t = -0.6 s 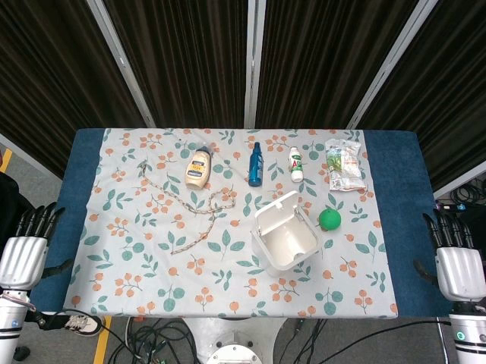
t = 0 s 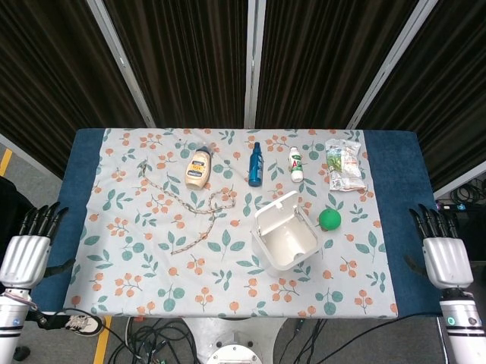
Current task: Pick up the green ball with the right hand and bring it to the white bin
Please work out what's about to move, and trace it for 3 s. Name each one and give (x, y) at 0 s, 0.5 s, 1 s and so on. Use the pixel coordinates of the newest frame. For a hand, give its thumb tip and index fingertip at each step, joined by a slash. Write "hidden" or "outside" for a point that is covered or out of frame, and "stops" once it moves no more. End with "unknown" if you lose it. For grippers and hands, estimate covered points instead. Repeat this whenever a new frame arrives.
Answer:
green ball: (330, 219) (330, 219) (330, 219) (329, 218) (329, 214) (322, 214) (308, 224)
right robot hand: (405, 256)/(410, 209) (368, 240)/(356, 198) (339, 233)/(326, 196) (332, 230)/(317, 196) (332, 225)/(322, 201) (326, 227)/(313, 200) (312, 238)/(296, 211)

